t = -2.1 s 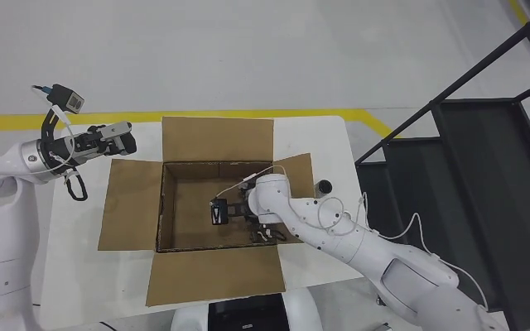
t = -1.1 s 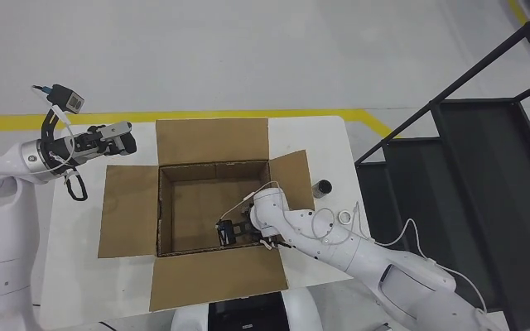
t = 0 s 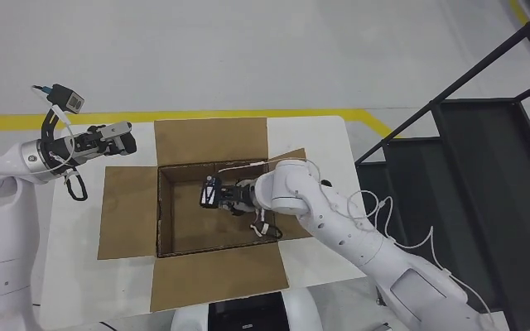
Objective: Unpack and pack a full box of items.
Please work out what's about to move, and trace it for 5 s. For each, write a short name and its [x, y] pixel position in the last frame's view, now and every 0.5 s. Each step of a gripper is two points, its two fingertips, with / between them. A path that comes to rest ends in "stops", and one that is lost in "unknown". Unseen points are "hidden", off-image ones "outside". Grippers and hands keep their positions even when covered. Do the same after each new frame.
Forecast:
small metal fitting: [226, 207] [234, 198] [264, 191] [270, 189] [333, 191] [351, 220] [349, 230] [346, 233] [343, 237] stops
robot's right gripper: [223, 204]/[224, 198] [236, 199]/[239, 193] [263, 197]/[266, 191] [268, 195]/[271, 189] [336, 188]/[339, 184] [351, 222]/[356, 220] [343, 235]/[347, 232] [340, 242]/[350, 235] [329, 244]/[359, 220] [347, 256]/[376, 232] [332, 250]/[364, 228]

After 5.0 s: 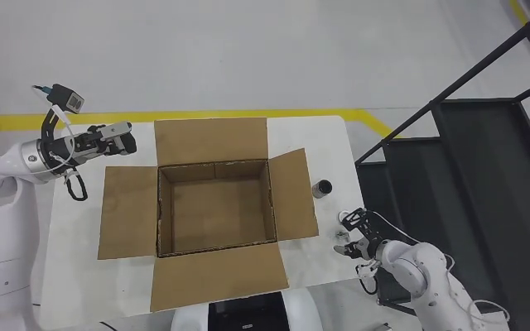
small metal fitting: [343, 237] [341, 237] [339, 237] [336, 227] [332, 207] [329, 175] [270, 194] [240, 209] [218, 220] [214, 222] [214, 222]
robot's right gripper: [332, 250]/[364, 228] [327, 251]/[358, 229] [331, 244]/[346, 235] [336, 231]/[338, 229] [333, 211]/[336, 210] [327, 180]/[330, 178] [272, 197]/[274, 194] [239, 214]/[249, 196] [279, 201]/[310, 157] [334, 196]/[375, 177] [334, 220]/[373, 212]

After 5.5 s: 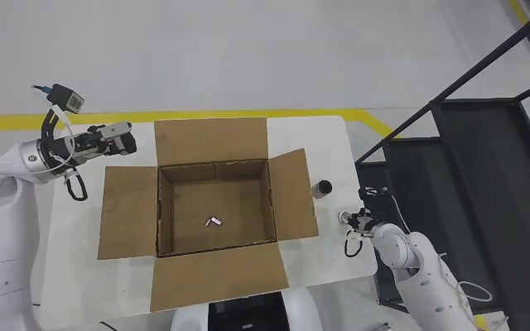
white ring: [344, 218] [344, 218] [344, 218] [343, 218] [316, 209] [290, 199] [263, 190] [240, 190] [219, 193] [210, 205] [210, 205]
robot's right gripper: [341, 213]/[360, 215] [346, 217]/[360, 219] [343, 215]/[353, 217] [344, 216]/[349, 217] [341, 203]/[341, 203] [328, 171]/[329, 171] [267, 185]/[268, 184] [239, 210]/[251, 192] [283, 160]/[323, 131] [322, 163]/[365, 153] [319, 171]/[359, 163]

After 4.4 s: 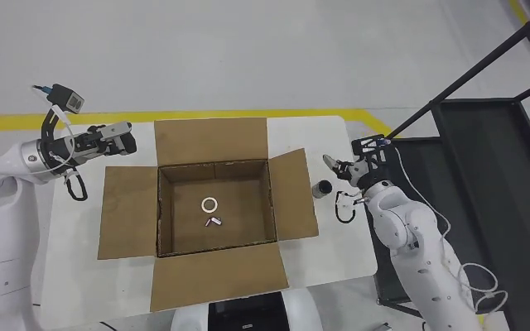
hollow metal cylinder: [322, 189] [322, 189] [322, 189] [322, 189] [322, 189] [322, 189] [321, 188] [320, 187] [319, 185] [297, 172] [270, 155]
robot's right gripper: [320, 158]/[364, 147] [318, 171]/[359, 163] [319, 171]/[359, 163] [319, 171]/[359, 163] [319, 171]/[359, 163] [320, 178]/[360, 172] [309, 187]/[346, 182] [309, 183]/[338, 178] [310, 180]/[326, 176] [321, 141]/[340, 137] [273, 135]/[292, 124]

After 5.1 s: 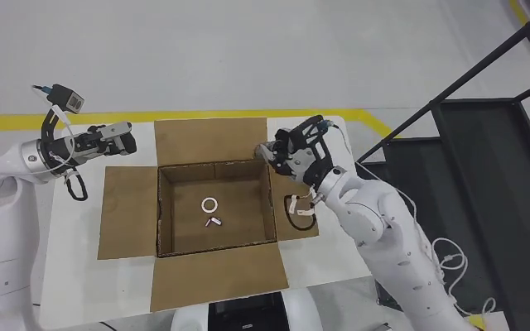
hollow metal cylinder: [265, 152] [250, 176] [235, 201] [228, 210] stops
robot's left gripper: [139, 138]/[127, 125] [139, 138]/[127, 125] [139, 138]/[127, 125] [139, 138]/[127, 125] [139, 138]/[127, 125] [141, 139]/[132, 128] [142, 165]/[140, 160] [132, 169]/[133, 162] [109, 171]/[117, 159] [111, 187]/[122, 173] [140, 174]/[113, 155]
robot's right gripper: [258, 148]/[275, 136] [223, 205]/[237, 189] [221, 213]/[233, 198] [215, 208]/[228, 192] [204, 206]/[237, 173] [228, 186]/[255, 173] [316, 139]/[300, 163] [328, 136]/[309, 161] [361, 126]/[333, 164] [333, 165]/[328, 196] [297, 185]/[288, 218]

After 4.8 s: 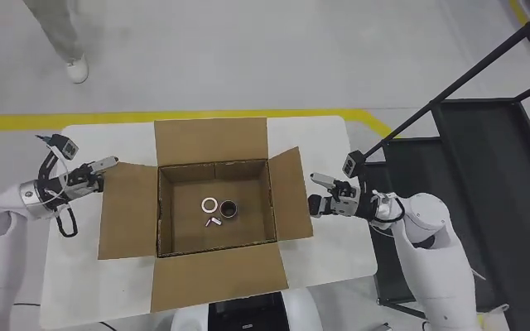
robot's left gripper: [125, 178]/[114, 159] [173, 181]/[153, 164] [191, 194]/[182, 182] [192, 199]/[188, 190] [190, 195]/[190, 189] [170, 169]/[163, 161] [150, 162]/[142, 155] [142, 165]/[135, 157] [145, 168]/[140, 160] [141, 154]/[147, 144] [154, 140]/[166, 138]
robot's right gripper: [313, 174]/[305, 205] [277, 200]/[271, 232] [255, 228]/[262, 253] [250, 220]/[257, 243] [250, 208]/[256, 231] [283, 223]/[296, 245] [269, 270]/[288, 284] [271, 228]/[275, 266] [268, 193]/[261, 233] [258, 201]/[257, 228] [256, 207]/[255, 230]

